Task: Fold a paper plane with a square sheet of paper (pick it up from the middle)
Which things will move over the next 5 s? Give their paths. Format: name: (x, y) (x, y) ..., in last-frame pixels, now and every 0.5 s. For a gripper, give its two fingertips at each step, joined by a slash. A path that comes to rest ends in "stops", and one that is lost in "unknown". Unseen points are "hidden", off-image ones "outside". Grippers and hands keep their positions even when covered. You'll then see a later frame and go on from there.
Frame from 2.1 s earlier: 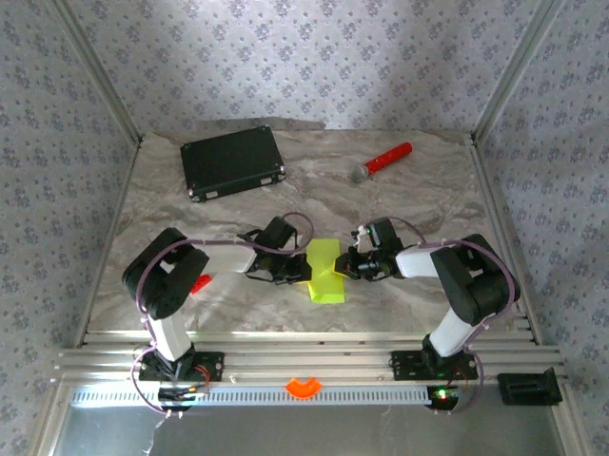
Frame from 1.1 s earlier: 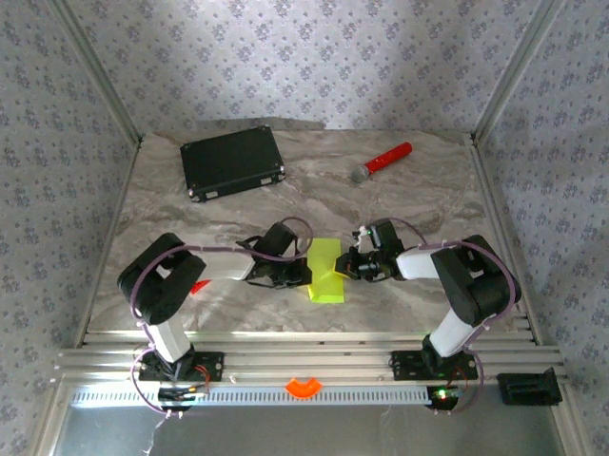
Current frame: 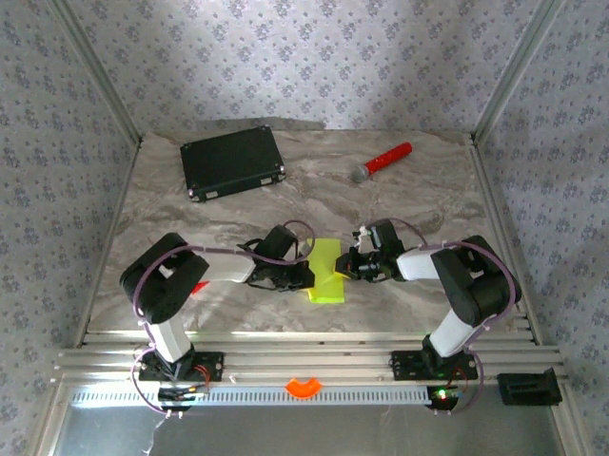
robot's left gripper: (313, 285)/(314, 285) (312, 287)/(313, 287) (315, 290)/(316, 289) (303, 296)/(305, 296) (319, 286)/(320, 285) (307, 301)/(309, 301) (310, 290)/(312, 291) (315, 300)/(317, 300) (303, 298)/(306, 299) (308, 236)/(313, 235) (317, 242)/(321, 241)
robot's right gripper: (336, 271)/(336, 271) (336, 270)/(336, 270) (336, 270)/(336, 271) (336, 270)/(336, 270) (336, 270)/(336, 270) (336, 272)/(336, 272) (336, 272)/(336, 272) (336, 272)/(336, 272) (336, 270)/(336, 270) (345, 262)/(354, 267) (341, 287)/(353, 293)

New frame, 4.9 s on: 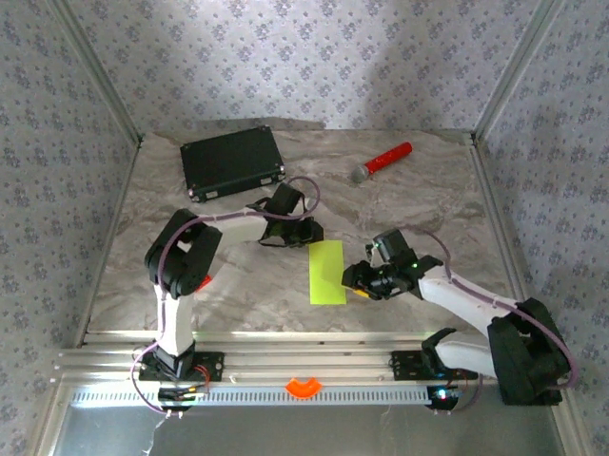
yellow-green folded paper: (326, 273) (326, 273) (326, 273) (326, 274) (326, 273) (327, 270) (328, 260) stops
robot's left gripper: (318, 240)/(322, 239) (315, 247)/(319, 246) (315, 247)/(319, 246) (315, 247)/(320, 246) (315, 247)/(320, 246) (312, 246)/(322, 243) (301, 238)/(312, 237) (317, 271)/(331, 281) (328, 273)/(342, 298) (326, 270)/(335, 289) (331, 279)/(331, 279)
robot's right gripper: (343, 284)/(354, 290) (338, 293)/(351, 301) (335, 286)/(346, 293) (335, 277)/(342, 284) (339, 278)/(340, 280) (340, 277)/(340, 277) (339, 265)/(340, 267) (340, 260)/(341, 261) stops

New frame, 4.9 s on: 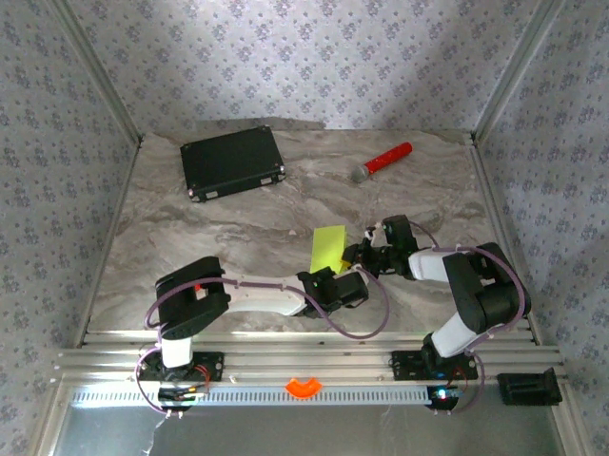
robot's left gripper: (331, 278)/(332, 280) (325, 270)/(325, 270) (340, 269)/(340, 269) (333, 267)/(334, 267) (332, 267)/(332, 267) (332, 267)/(332, 267) (331, 268)/(332, 268) (332, 270)/(334, 271) (332, 270)/(337, 271) (335, 268)/(335, 269) (326, 269)/(327, 269)
robot's right gripper: (340, 259)/(342, 262) (364, 249)/(375, 260) (369, 265)/(375, 270) (349, 280)/(349, 280) (341, 280)/(341, 280) (349, 278)/(349, 278) (342, 274)/(343, 275) stops

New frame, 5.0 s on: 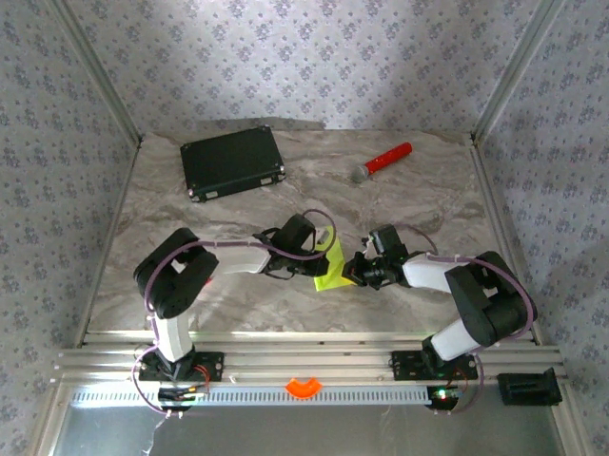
robot's right gripper: (343, 276)/(343, 276) (343, 276)/(343, 276) (343, 276)/(343, 276) (343, 276)/(343, 276) (343, 276)/(343, 276) (343, 276)/(343, 276) (343, 276)/(344, 276) (344, 276)/(344, 277) (334, 259)/(335, 259) (332, 262)/(332, 263) (337, 261)/(337, 261)

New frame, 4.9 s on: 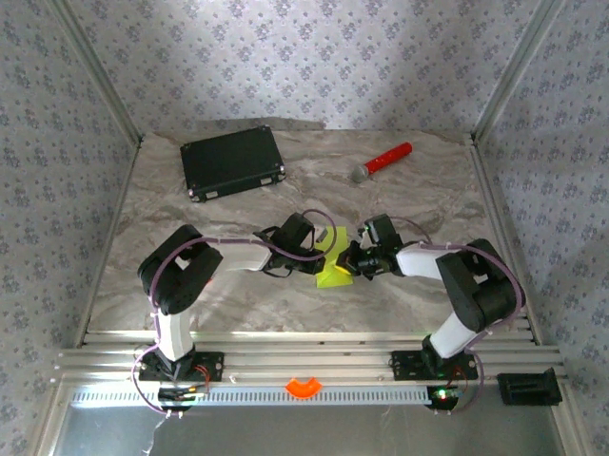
robot's left gripper: (321, 264)/(322, 265) (322, 264)/(323, 265) (322, 264)/(324, 265) (323, 264)/(325, 265) (324, 264)/(325, 265) (324, 264)/(325, 265) (313, 262)/(326, 265) (330, 263)/(331, 263) (336, 272)/(337, 272) (331, 279)/(333, 279) (329, 280)/(331, 280)
robot's right gripper: (337, 265)/(337, 265) (344, 257)/(345, 258) (338, 253)/(338, 253) (344, 258)/(344, 258) (354, 251)/(354, 251) (338, 262)/(339, 262) stops

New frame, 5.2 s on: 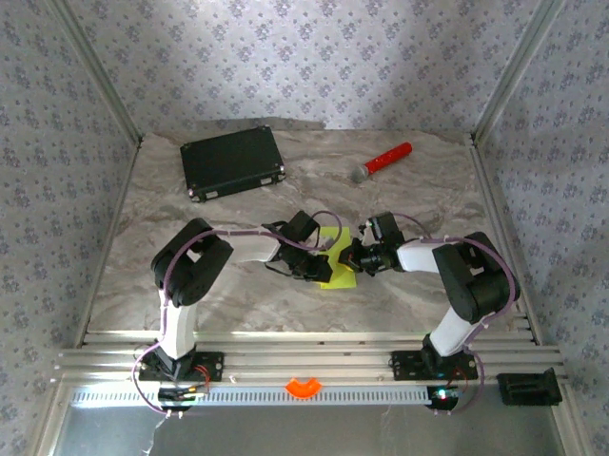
robot's left gripper: (329, 282)/(330, 282) (324, 286)/(325, 287) (316, 293)/(318, 293) (331, 276)/(332, 276) (319, 290)/(320, 290) (326, 280)/(327, 280) (329, 284)/(331, 284) (317, 293)/(319, 294) (332, 273)/(333, 273) (328, 281)/(329, 281) (326, 283)/(326, 284)

